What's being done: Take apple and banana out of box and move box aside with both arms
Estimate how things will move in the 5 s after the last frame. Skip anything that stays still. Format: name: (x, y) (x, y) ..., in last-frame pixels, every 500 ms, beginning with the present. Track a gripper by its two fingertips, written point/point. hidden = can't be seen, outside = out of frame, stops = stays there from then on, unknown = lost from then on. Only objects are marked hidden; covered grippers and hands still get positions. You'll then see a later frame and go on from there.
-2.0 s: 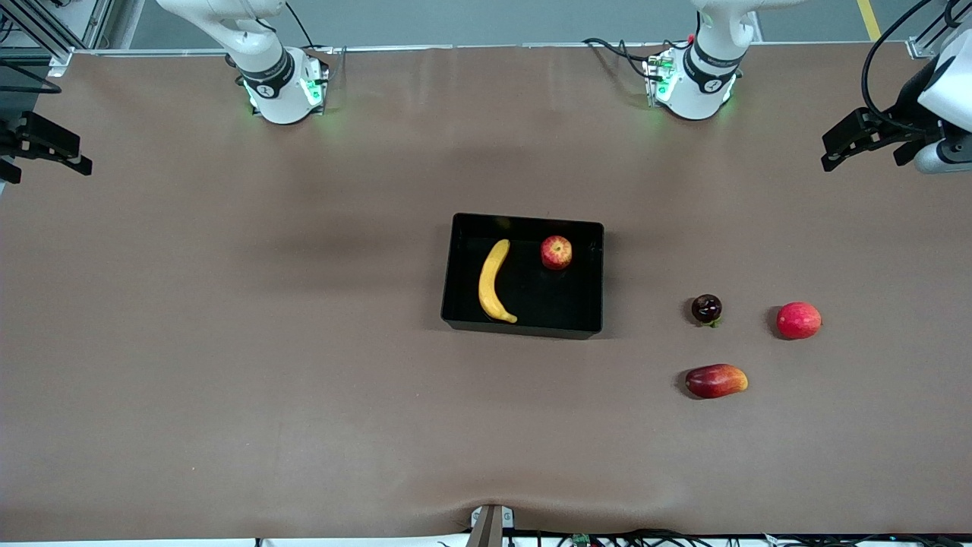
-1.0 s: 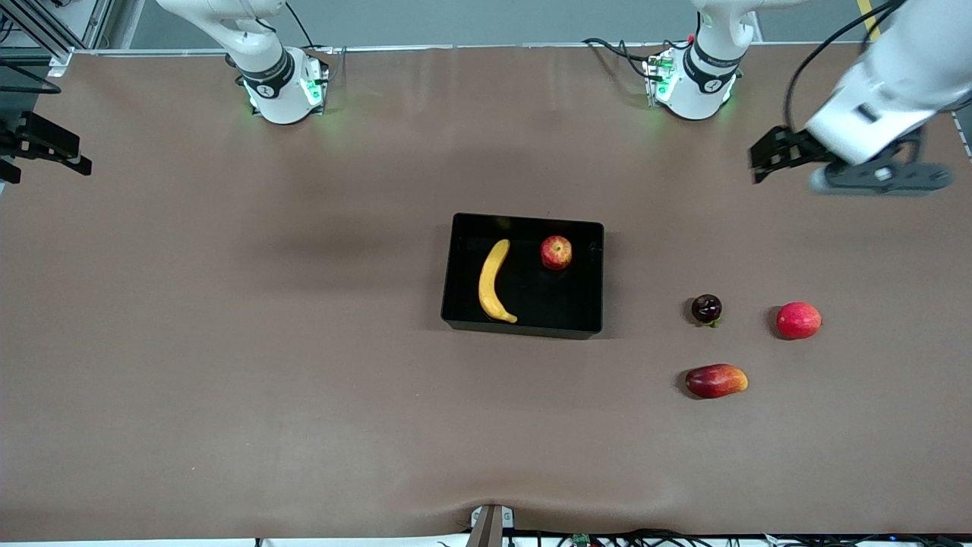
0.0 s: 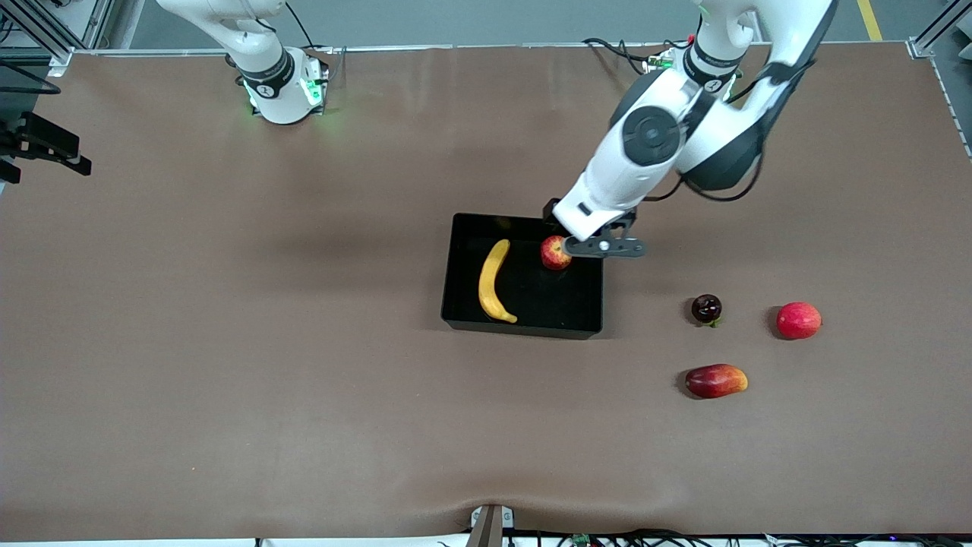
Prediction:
red apple: (556, 252) hidden hidden hidden (556, 252) (602, 267) (665, 288) (727, 308) (754, 329) stops
robot's left gripper: (556, 226)/(603, 229) (538, 238)/(581, 236) (532, 247)/(573, 244) (533, 248)/(572, 245) (539, 252)/(570, 250) (544, 261)/(576, 257) (616, 276)/(655, 271) (712, 301)/(752, 301) (753, 333)/(790, 335) (742, 329)/(776, 333) (736, 331)/(768, 336)

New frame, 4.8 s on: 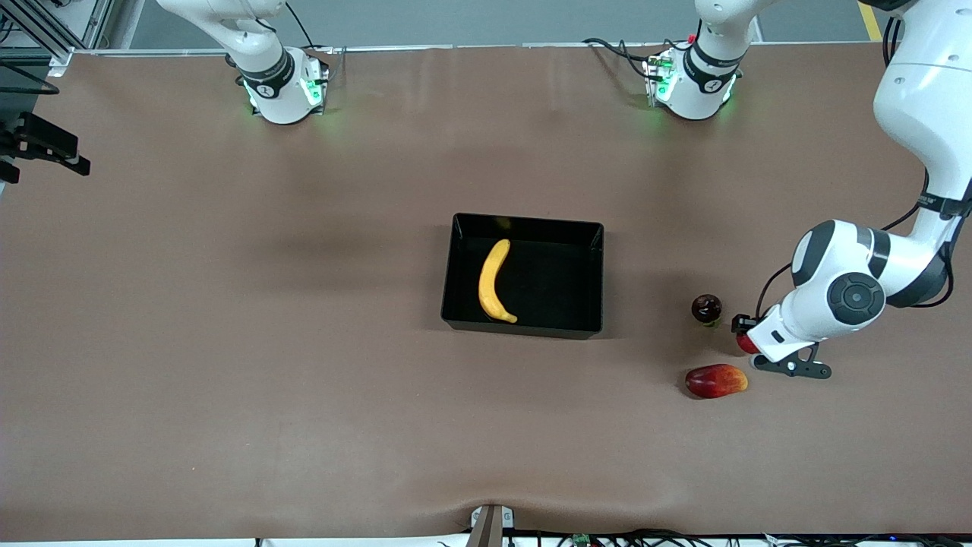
yellow banana: (494, 283) (494, 283) (494, 283) (494, 283) (494, 283) (494, 283) (494, 283) (497, 283) (499, 284) (518, 287) (541, 290)
robot's left gripper: (741, 332)/(774, 336) (736, 331)/(769, 335) (738, 337)/(784, 344) (681, 321)/(730, 333) (578, 291)/(625, 297) (510, 272)/(553, 274) (476, 275)/(516, 276) (471, 274)/(507, 274) (479, 280)/(494, 280) (481, 279)/(497, 278) (498, 281)/(515, 279)
robot's right gripper: (21, 177)/(86, 169) (21, 177)/(86, 169) (21, 177)/(86, 169) (20, 177)/(86, 169) (20, 176)/(86, 169) (20, 177)/(85, 170) (20, 177)/(85, 170) (20, 177)/(85, 170) (20, 177)/(85, 170) (20, 177)/(85, 170) (36, 189)/(99, 181)

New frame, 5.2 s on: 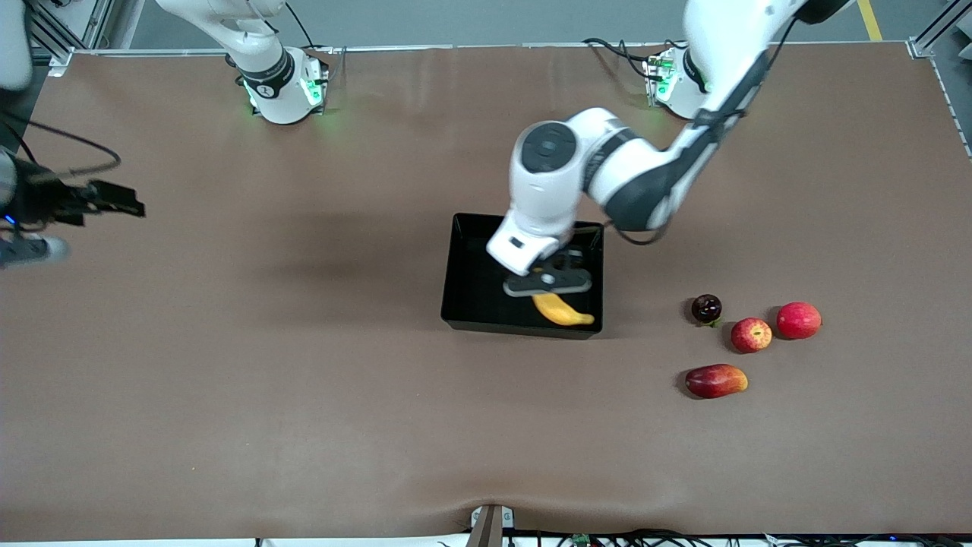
yellow banana: (553, 292) (655, 321) (766, 335) (772, 368) (784, 390) (788, 404) stops
black box: (524, 275) (524, 275) (524, 275) (524, 275) (524, 275) (524, 275) (524, 274) (482, 282) (414, 295) (347, 306) (297, 296)
robot's left gripper: (527, 284)/(545, 282) (635, 303)/(655, 305) (743, 325)/(763, 331) (759, 353)/(775, 364) (778, 371)/(791, 385) (783, 385)/(794, 400) (777, 383)/(809, 413) (786, 372)/(832, 401) (782, 346)/(836, 362) (775, 318)/(833, 323) (794, 289)/(856, 291)
robot's right gripper: (83, 217)/(139, 209) (139, 239)/(193, 225) (251, 245)/(303, 237) (349, 253)/(397, 252) (404, 270)/(448, 268) (425, 273)/(459, 273) (448, 268)/(450, 268) (432, 279)/(435, 279) (356, 289)/(358, 289) (258, 301)/(260, 301) (176, 293)/(179, 292)

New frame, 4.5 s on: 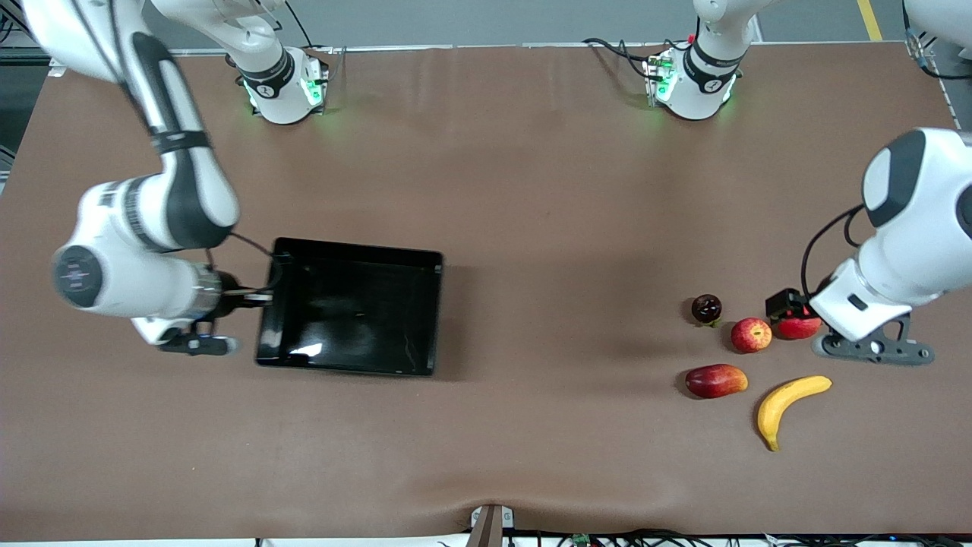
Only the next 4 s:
black box: (351, 307) (300, 296) (250, 285) (231, 281) stops
robot's left gripper: (775, 321)/(833, 326) (790, 291)/(852, 293) (820, 278)/(888, 277) (837, 252)/(906, 248) (829, 229)/(897, 223) (834, 195)/(902, 187) (817, 183)/(883, 177) stops
robot's right gripper: (265, 300)/(267, 301) (181, 294)/(183, 294) (144, 277)/(146, 277) (154, 273)/(160, 273) (110, 304)/(147, 295) (37, 315)/(94, 295) (29, 255)/(94, 239) (70, 187)/(132, 182) (49, 185)/(110, 179)

